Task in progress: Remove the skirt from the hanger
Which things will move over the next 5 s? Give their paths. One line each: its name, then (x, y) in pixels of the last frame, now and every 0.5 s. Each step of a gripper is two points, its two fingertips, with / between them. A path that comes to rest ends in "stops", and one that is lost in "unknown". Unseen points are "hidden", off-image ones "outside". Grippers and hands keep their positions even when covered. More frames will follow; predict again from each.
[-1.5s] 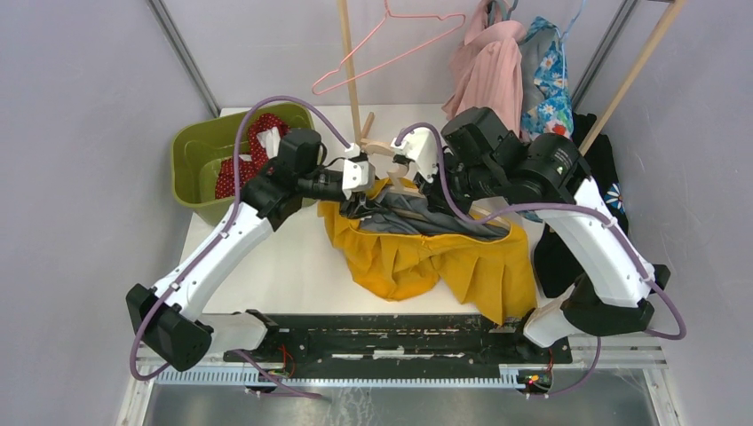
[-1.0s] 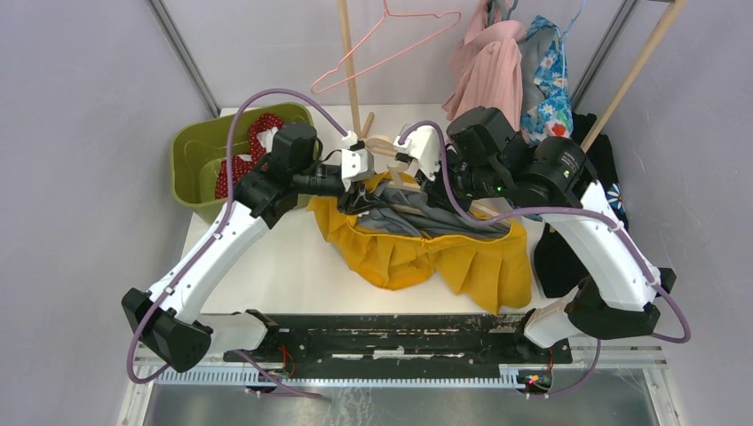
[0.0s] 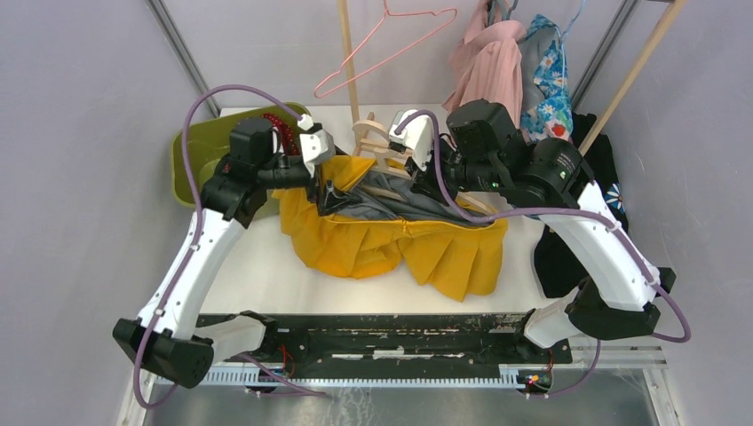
yellow pleated skirt: (394, 226) (402, 227) (411, 229) (406, 223) (400, 216) (397, 213) (372, 207) (354, 205) (377, 192) (377, 201) (386, 207)
wooden hanger: (414, 179) (415, 177) (416, 175) (412, 170) (405, 167) (399, 169) (391, 166) (384, 164) (397, 161) (398, 168) (396, 171)
robot's left gripper: (354, 161)/(362, 198) (367, 170)/(371, 202) (374, 169)/(377, 184) (363, 160)/(371, 174) (363, 168)/(371, 182) (366, 183)/(371, 201) (375, 148)/(377, 193) (374, 160)/(374, 203) (345, 138)/(346, 174) (361, 124)/(352, 162) (365, 154)/(357, 179)
robot's right gripper: (412, 184)/(413, 183) (418, 184)/(419, 183) (417, 188)/(418, 187) (416, 176)/(416, 175) (421, 162)/(422, 161) (423, 165)/(424, 164) (386, 155)/(387, 154) (388, 166)/(388, 164) (405, 167)/(406, 165) (409, 174)/(409, 172) (409, 175)/(409, 173)

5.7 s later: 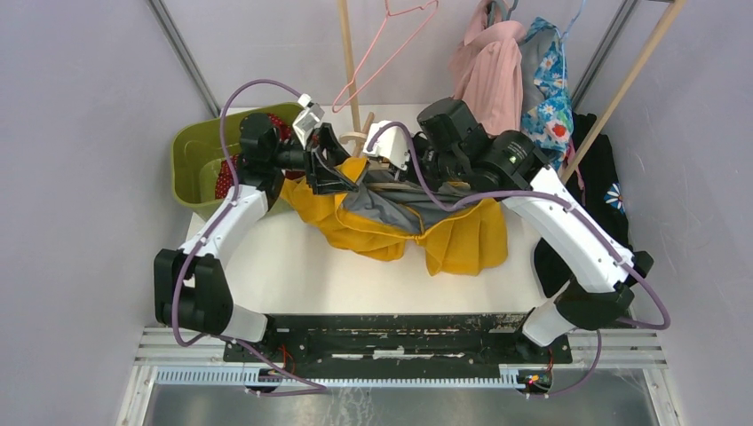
yellow pleated skirt: (400, 215) (402, 214) (409, 218) (381, 200) (347, 194) (316, 207) stops
wooden hanger: (393, 174) (388, 169) (391, 169) (378, 154) (366, 144) (365, 157) (361, 144) stops
robot's left gripper: (364, 171)/(359, 188) (367, 159)/(372, 180) (371, 170)/(373, 181) (347, 148)/(355, 161) (330, 147)/(340, 160) (321, 157)/(333, 169) (314, 137)/(326, 149) stops
robot's right gripper: (407, 172)/(408, 171) (401, 163)/(401, 162) (404, 169)/(404, 167) (398, 148)/(404, 138) (391, 131)/(415, 102) (398, 126)/(423, 99) (410, 161)/(431, 136) (389, 156)/(408, 130) (396, 182)/(407, 158) (393, 148)/(399, 132) (392, 172)/(394, 161)

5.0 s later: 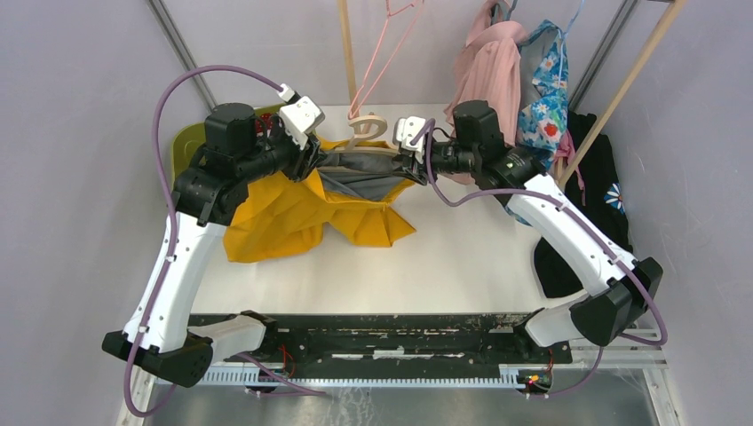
yellow pleated skirt: (316, 204) (318, 204) (317, 204) (316, 204) (313, 205) (308, 206) (304, 208) (302, 216) (327, 203) (340, 200) (353, 200)
wooden hanger: (359, 145) (359, 145) (359, 144) (359, 145) (357, 145) (355, 148) (350, 154) (342, 175) (383, 164) (403, 169) (410, 170)
robot's left gripper: (315, 140)/(327, 153) (316, 140)/(328, 153) (317, 141)/(328, 154) (317, 141)/(329, 154) (317, 141)/(328, 154) (317, 143)/(329, 156) (318, 143)/(329, 156) (327, 134)/(327, 134) (326, 132)/(326, 132) (326, 135)/(337, 149) (327, 160)/(338, 175)
robot's right gripper: (392, 172)/(393, 161) (389, 162)/(391, 150) (383, 164)/(385, 152) (381, 164)/(383, 148) (377, 165)/(382, 142) (375, 174)/(378, 155) (367, 180)/(369, 165) (362, 183)/(362, 183) (395, 168)/(395, 168) (419, 178)/(419, 178) (422, 173)/(422, 173)

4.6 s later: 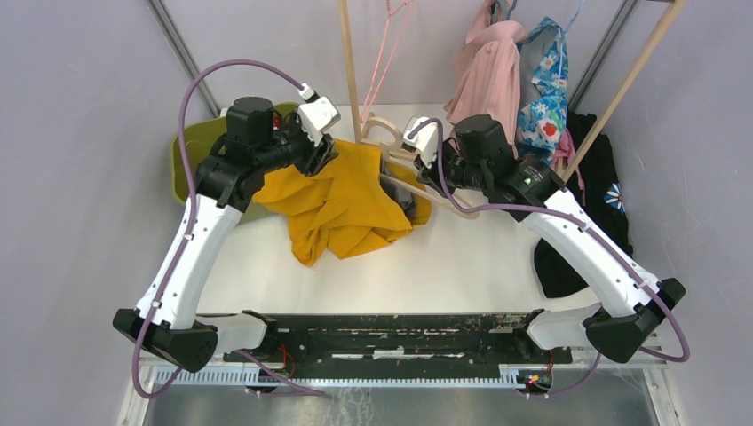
yellow pleated skirt: (342, 200) (355, 200) (353, 194) (353, 198) (341, 189) (305, 153) (275, 124) (272, 129) (270, 133) (266, 141) (259, 156)
wooden hanger: (407, 171) (411, 169) (414, 166) (416, 168) (416, 163) (411, 155) (410, 153) (410, 153) (411, 152) stops
robot's left gripper: (328, 138)/(339, 153) (325, 159)/(336, 174) (300, 132)/(319, 150) (320, 138)/(336, 161) (321, 153)/(321, 153) (261, 64)/(261, 64) (189, 19)/(189, 19) outside (188, 24)/(188, 24) (262, 119)/(262, 119) (225, 145)/(225, 145)
robot's right gripper: (419, 175)/(419, 175) (422, 173)/(422, 173) (423, 170)/(423, 170) (427, 171)/(427, 171) (427, 166)/(427, 166) (424, 153)/(424, 153) (429, 155)/(429, 155) (433, 151)/(433, 151) stops

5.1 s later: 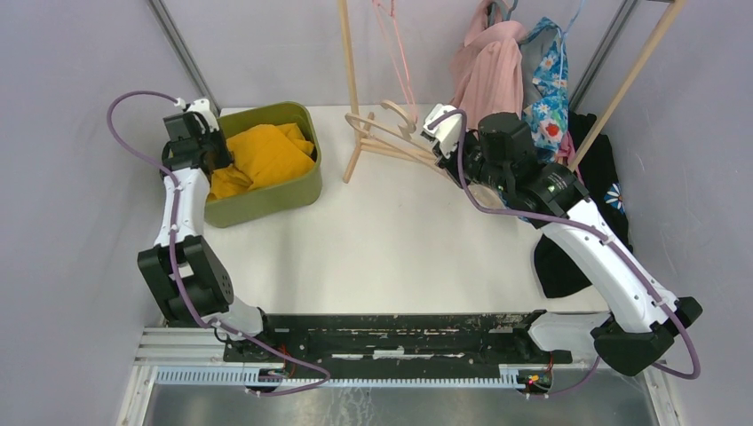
wooden hanger: (421, 153) (450, 173) (470, 171) (458, 116) (421, 81) (407, 53) (419, 43) (433, 46) (405, 52) (379, 55) (415, 46)
pink wire hanger: (395, 47) (392, 49) (394, 48) (392, 48) (394, 47) (395, 43) (373, 47) (381, 45) (363, 44) (353, 44) (373, 45)
robot's left gripper: (229, 155)/(229, 155) (230, 158)/(253, 154) (246, 144)/(270, 143) (255, 143)/(278, 143) (258, 144)/(281, 144) (260, 146)/(283, 146) (268, 149)/(290, 150) (274, 150)/(296, 150) stops
robot's right gripper: (439, 158)/(439, 158) (469, 178)/(469, 178) (483, 176)/(483, 176) (468, 125)/(468, 125) (432, 93)/(432, 93) (406, 88)/(406, 88) (420, 69)/(420, 69) (448, 81)/(448, 81) (406, 86)/(406, 86) (391, 88)/(391, 88) (419, 106)/(419, 106)

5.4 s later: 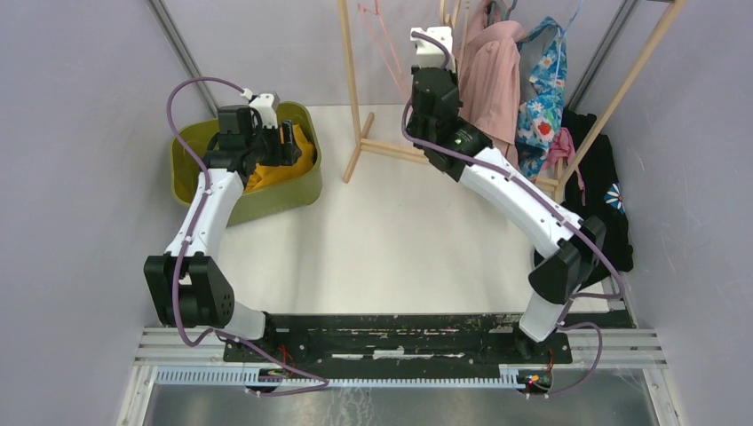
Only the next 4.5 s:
wooden hanger: (449, 38) (442, 31) (437, 28) (435, 27) (437, 22) (438, 17) stops
pink wire hanger: (387, 47) (382, 46) (379, 46) (370, 49) (366, 49) (369, 49) (375, 49) stops
robot's right gripper: (449, 72)/(449, 72) (440, 62)/(440, 62) (444, 58)/(444, 58) (440, 59)/(440, 59) (441, 51)/(441, 51) (444, 44)/(444, 44) (443, 39)/(443, 39) (441, 38)/(441, 38) (431, 39)/(431, 39) (425, 43)/(432, 42)

